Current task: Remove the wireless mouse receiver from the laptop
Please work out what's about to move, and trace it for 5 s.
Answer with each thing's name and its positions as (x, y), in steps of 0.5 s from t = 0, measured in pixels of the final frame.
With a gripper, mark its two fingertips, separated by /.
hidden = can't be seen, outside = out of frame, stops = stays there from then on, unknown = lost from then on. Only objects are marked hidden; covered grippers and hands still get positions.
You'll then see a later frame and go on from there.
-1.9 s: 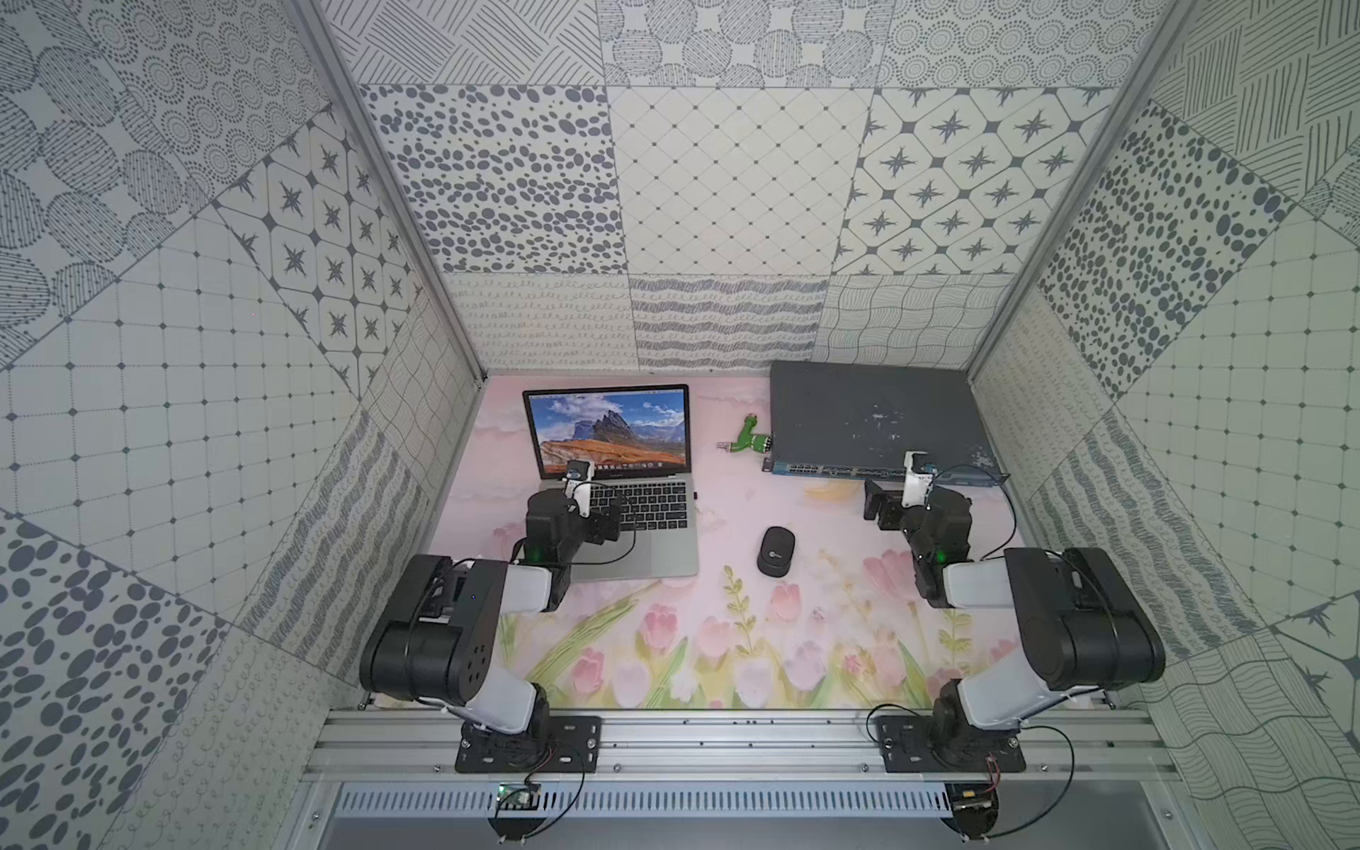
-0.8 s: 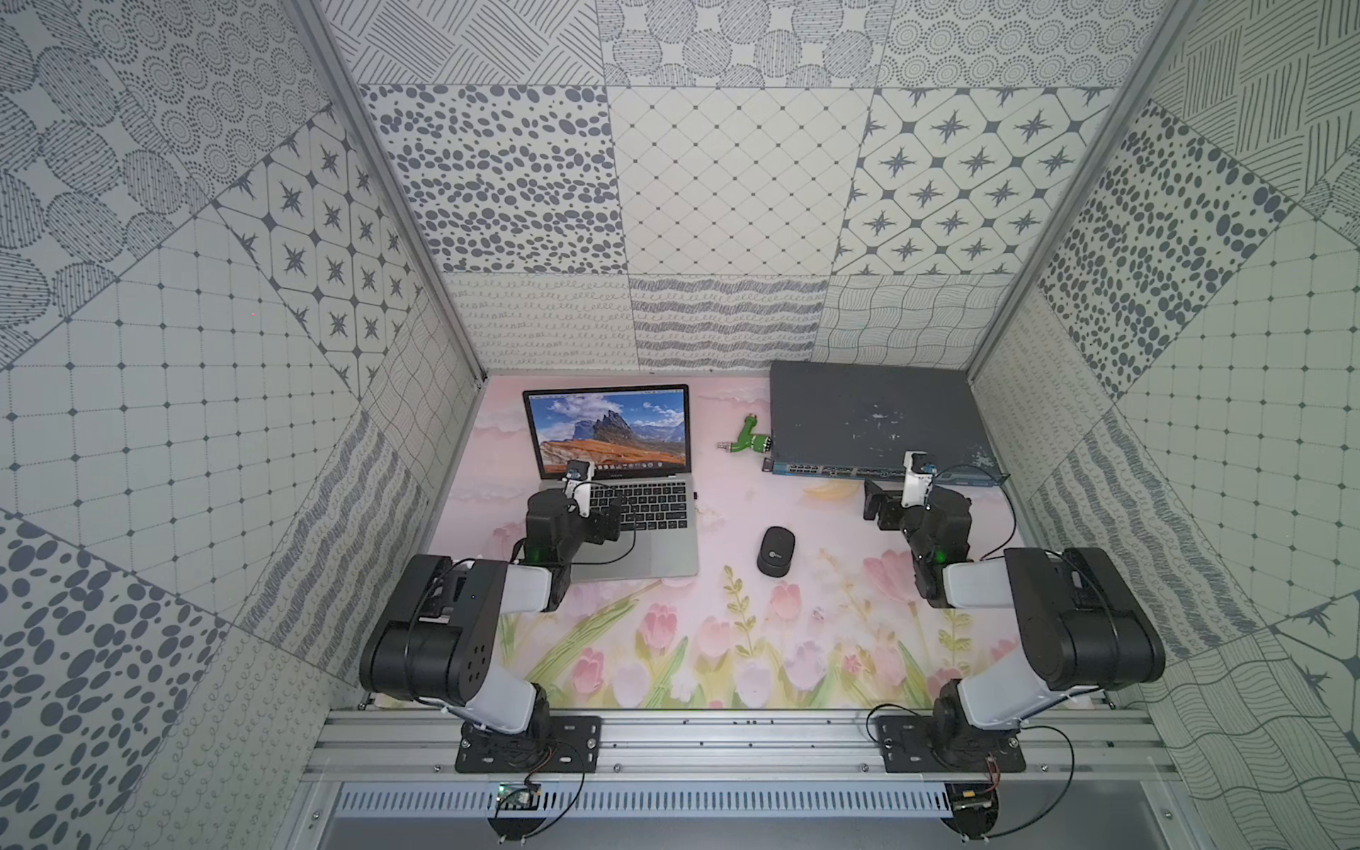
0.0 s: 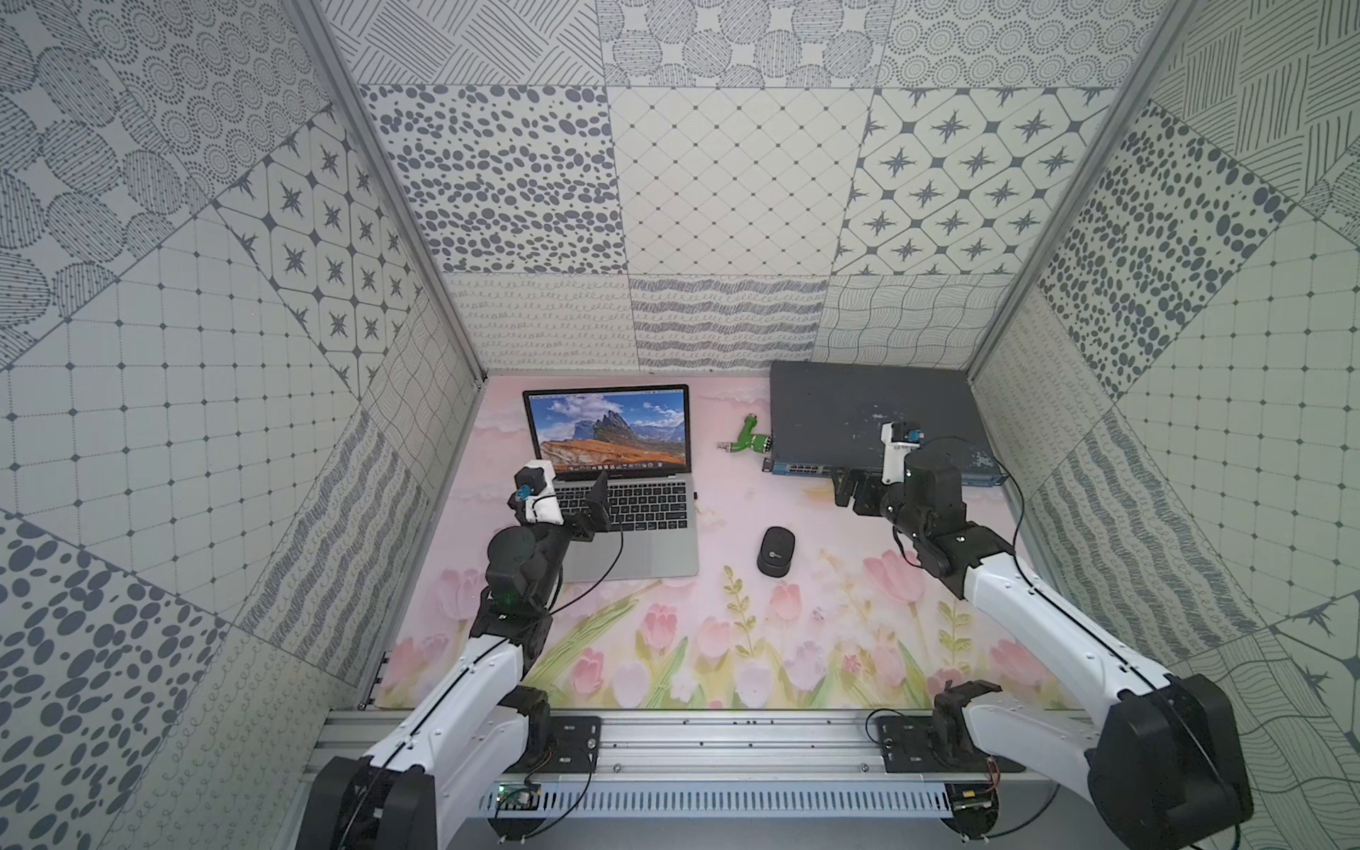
black wireless mouse: (776, 550) (776, 550) hidden hidden (771, 538) (796, 565) (801, 593) (786, 601) (780, 608) (767, 580) (755, 561)
left gripper: (603, 476)/(540, 474) (650, 493)/(601, 472) (654, 506)/(613, 483) (657, 520)/(625, 494) (674, 531)/(652, 506) (725, 558)/(716, 504) (761, 597)/(767, 523) (769, 625)/(786, 563) (773, 616)/(784, 595) (769, 590)/(774, 571) (759, 572)/(760, 554)
right gripper: (835, 472)/(886, 463) (754, 542)/(797, 538) (755, 548)/(795, 545) (756, 554)/(793, 553) (759, 538)/(788, 535) (796, 575)/(805, 560) (810, 608)/(805, 586) (797, 614)/(791, 595) (793, 620)/(782, 603) (806, 572)/(813, 552) (803, 553)/(819, 530)

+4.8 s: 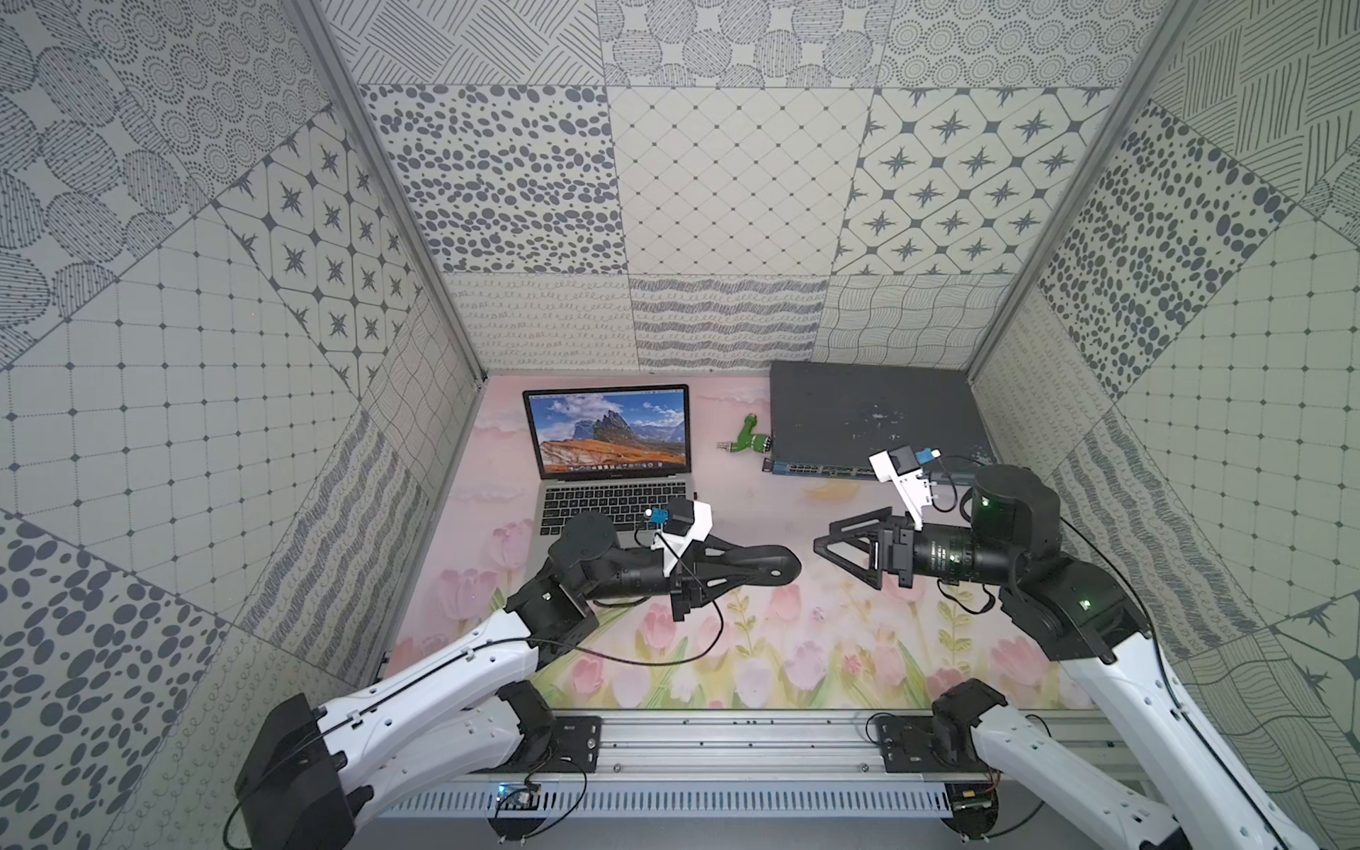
black wireless mouse: (761, 565) (749, 555) (744, 554) (743, 556) (741, 557) (739, 559) (733, 559) (716, 559) (694, 563) (680, 579) (676, 597)
black mouse battery cover: hidden (769, 552) (768, 552) (766, 554) (765, 555) (764, 557) (764, 556) (774, 547) (791, 531) hidden hidden
left gripper: (767, 576)/(769, 559) (749, 567)/(749, 549) (740, 565)/(740, 546) (738, 566)/(738, 547) (737, 568)/(737, 549) (734, 569)/(734, 550) (728, 569)/(727, 550) (714, 569)/(712, 550) (691, 572)/(689, 555) (679, 588)/(677, 571) (676, 606)/(674, 589)
right gripper: (814, 546)/(829, 525) (790, 561)/(807, 537) (764, 570)/(776, 546) (756, 572)/(766, 548) (756, 570)/(763, 550) (759, 567)/(764, 552) (761, 565)/(766, 553) (767, 555)/(773, 546) (776, 537)/(783, 529) (781, 540)/(790, 533) (789, 546)/(801, 537)

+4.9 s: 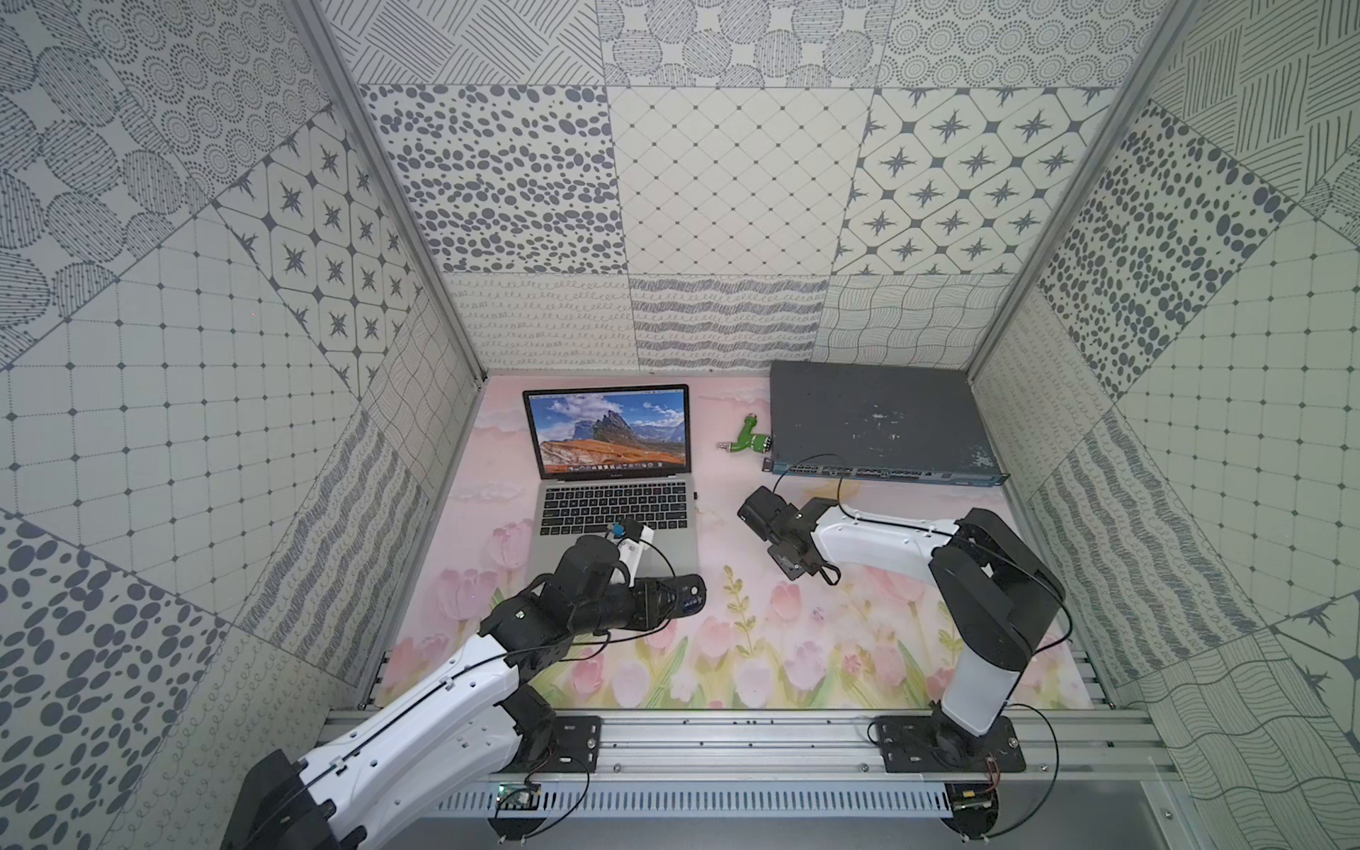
black wireless mouse: (676, 597) (676, 598) (673, 603) (663, 619) (661, 623) (661, 623) (661, 623) (661, 623) (662, 623) (663, 623) (662, 610)
small USB receiver: (695, 495) (695, 495) (695, 495) (695, 495) (695, 495) (695, 495) (694, 495) (693, 495) (715, 502) (737, 509) (746, 512)
open silver laptop: (612, 482) (612, 482) (612, 482) (612, 482) (612, 482) (612, 482) (611, 482) (610, 482) (632, 488) (654, 493) (663, 495)
left gripper: (676, 606)/(674, 589) (676, 607)/(674, 590) (673, 612)/(671, 595) (663, 628)/(660, 611) (661, 631)/(659, 614) (661, 631)/(659, 614) (661, 631)/(659, 614) (661, 631)/(659, 614) (662, 631)/(660, 614) (663, 631)/(660, 614) (663, 618)/(660, 601)
right gripper: (795, 550)/(808, 542) (766, 528)/(776, 518) (736, 507)/(742, 497) (703, 498)/(706, 487) (698, 502)/(700, 489) (694, 503)/(696, 489) (692, 501)/(694, 490) (691, 499)/(693, 493) (714, 506)/(715, 500) (737, 514)/(737, 507) (746, 516)/(746, 510)

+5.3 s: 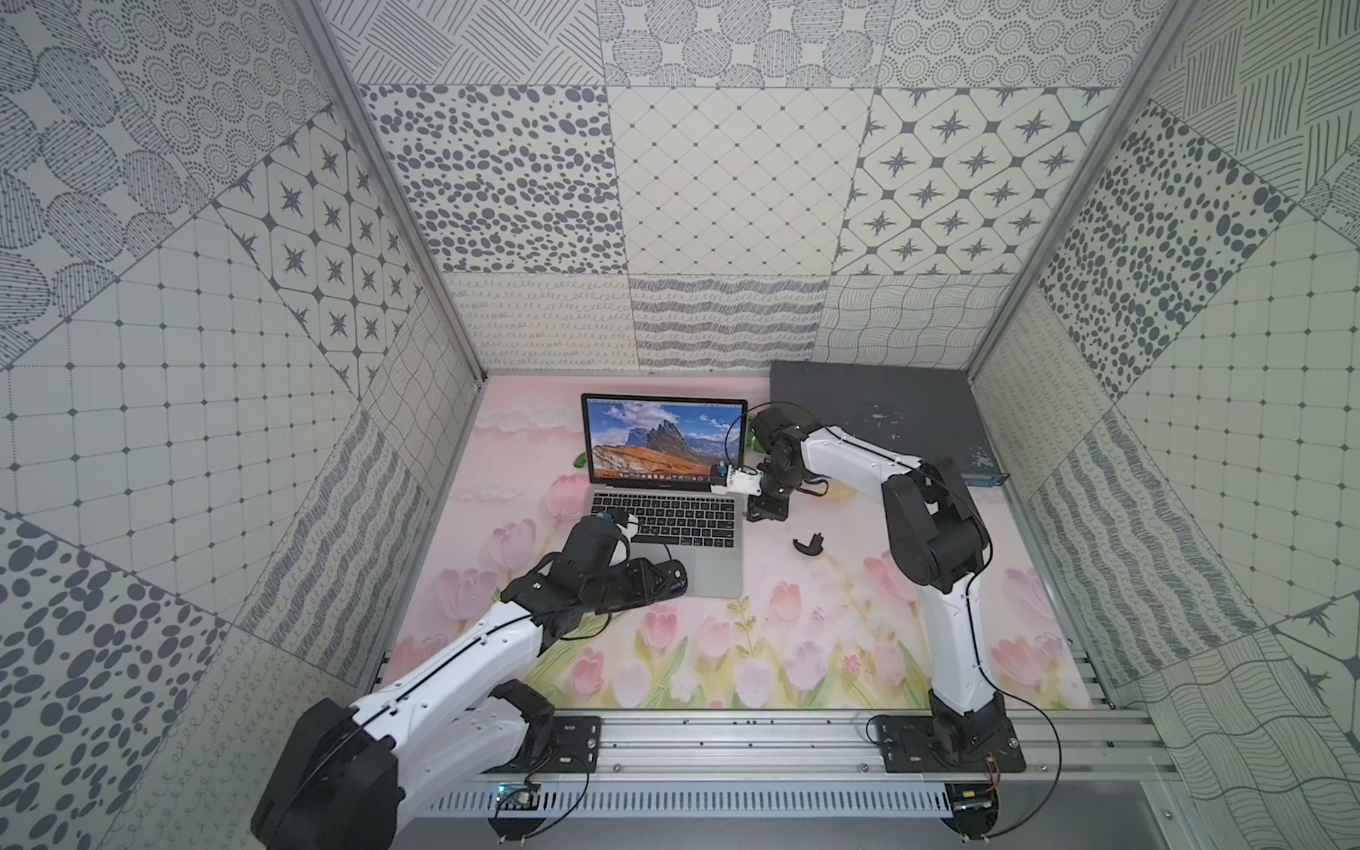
black wireless mouse: (661, 578) (661, 560) (657, 559) (687, 555) (718, 558) (737, 560) stops
small USB receiver: (746, 512) (748, 514) (773, 508) (780, 524) (787, 555) (781, 592) (778, 579) (776, 572) stops
left gripper: (663, 586)/(659, 569) (661, 569)/(657, 552) (659, 567)/(655, 550) (689, 565)/(685, 548) (722, 569)/(718, 550) (741, 571)/(736, 552) stops
right gripper: (746, 516)/(746, 510) (748, 518)/(748, 512) (773, 510)/(773, 504) (781, 531)/(783, 524) (788, 564)/(790, 555) (779, 598)/(781, 589) (777, 584)/(778, 576) (776, 576)/(776, 567) stops

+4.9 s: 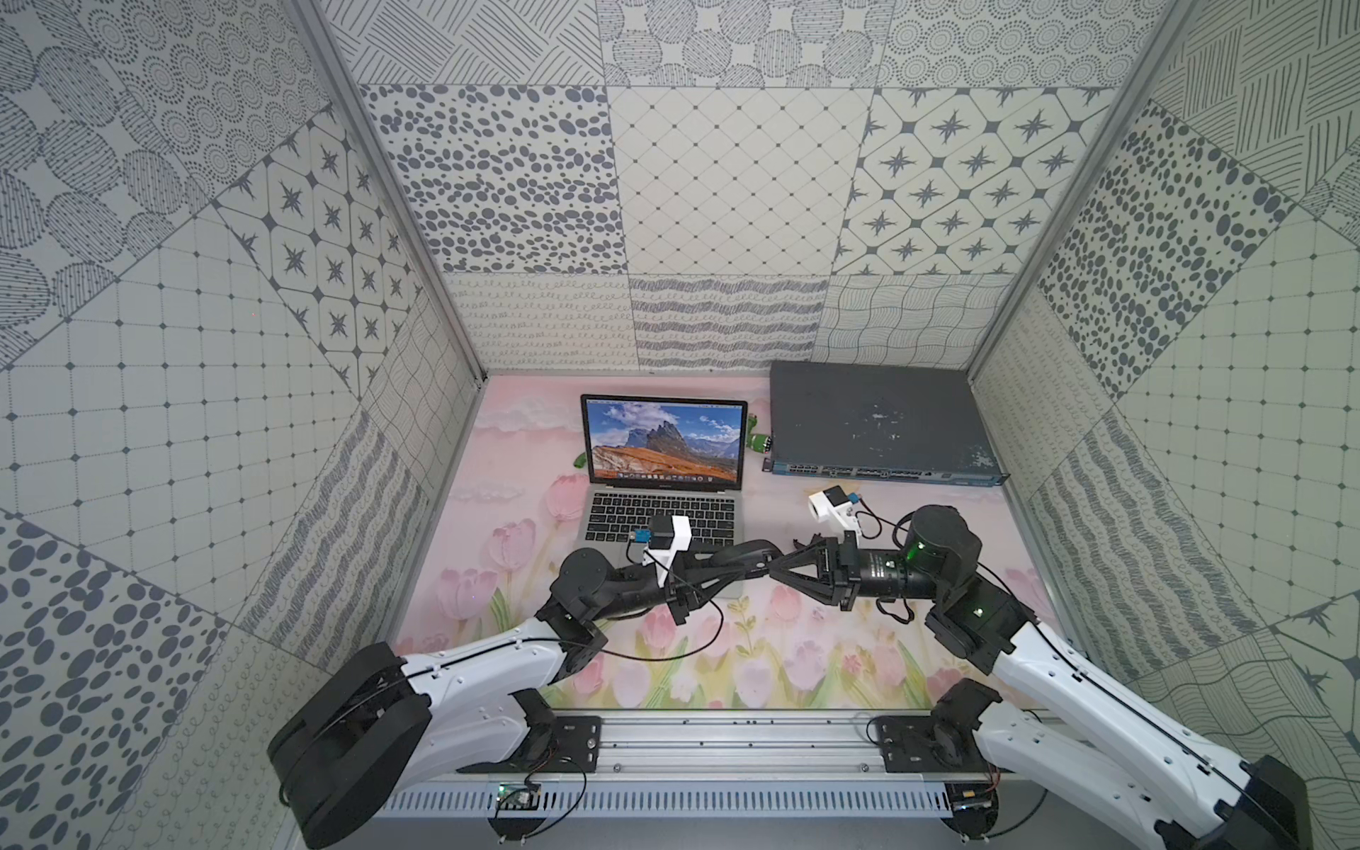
small USB receiver: (769, 567) (769, 565) (769, 563) (769, 561) (769, 558) (769, 556) (768, 554) (767, 552) (767, 552) (765, 570) (729, 604)

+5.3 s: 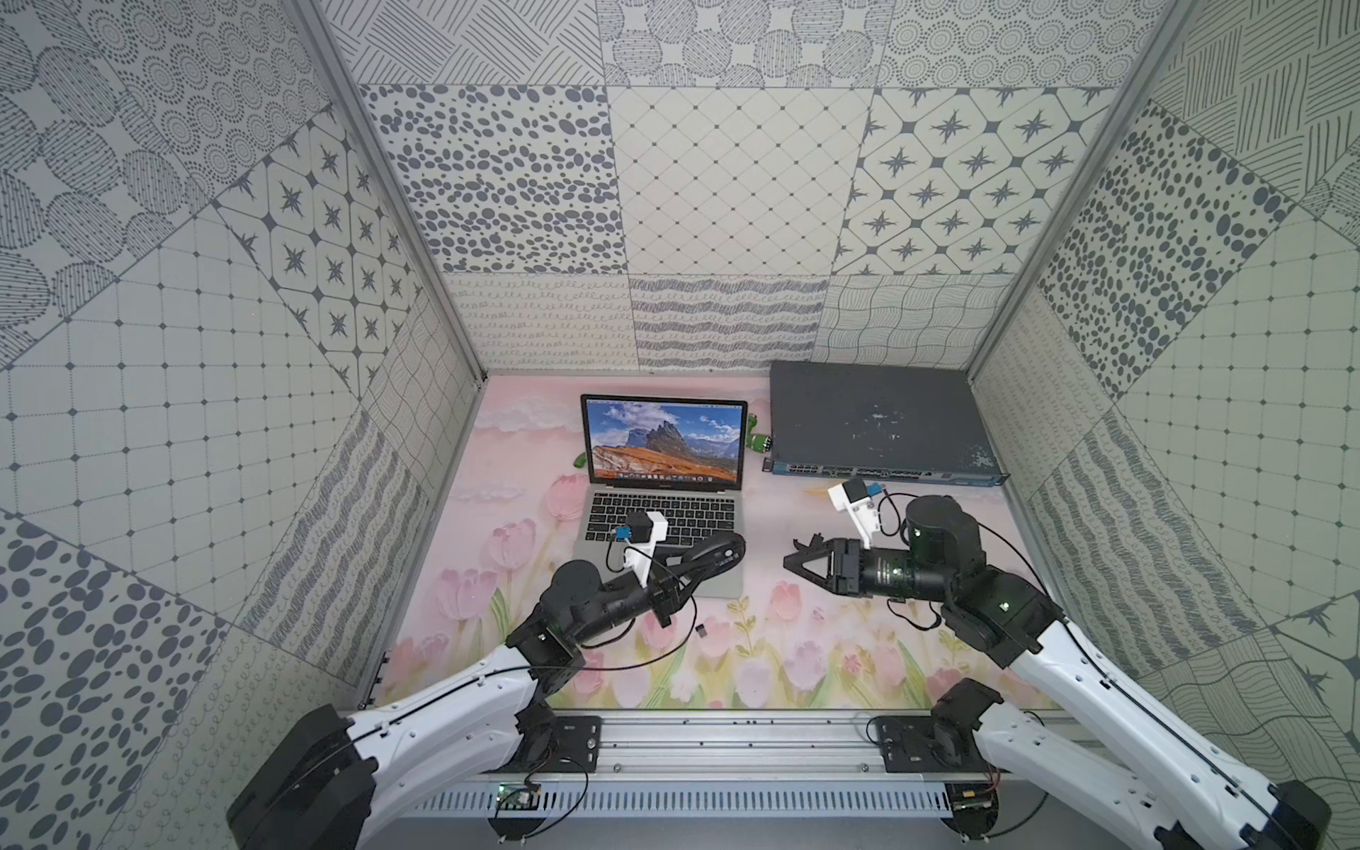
black wireless mouse: (712, 557) (631, 555) (612, 565) (603, 572) (606, 572) (653, 575) (712, 562) (716, 583) (716, 595) stops
small USB receiver: (699, 629) (699, 629) hidden hidden hidden hidden (750, 604) (746, 577) (742, 560) (742, 576) (742, 576)
left gripper: (716, 567)/(706, 550) (640, 561)/(625, 550) (621, 570)/(606, 561) (612, 576)/(597, 567) (615, 576)/(600, 568) (654, 583)/(646, 568) (708, 569)/(706, 554) (708, 589)/(708, 576) stops
right gripper: (784, 565)/(786, 557) (722, 625)/(735, 612) (697, 632)/(709, 621) (693, 633)/(706, 625) (696, 626)/(703, 620) (718, 559)/(722, 552) (750, 610)/(750, 597) (745, 583)/(745, 570) (740, 566)/(739, 554) (742, 580)/(739, 569) (742, 580)/(739, 569)

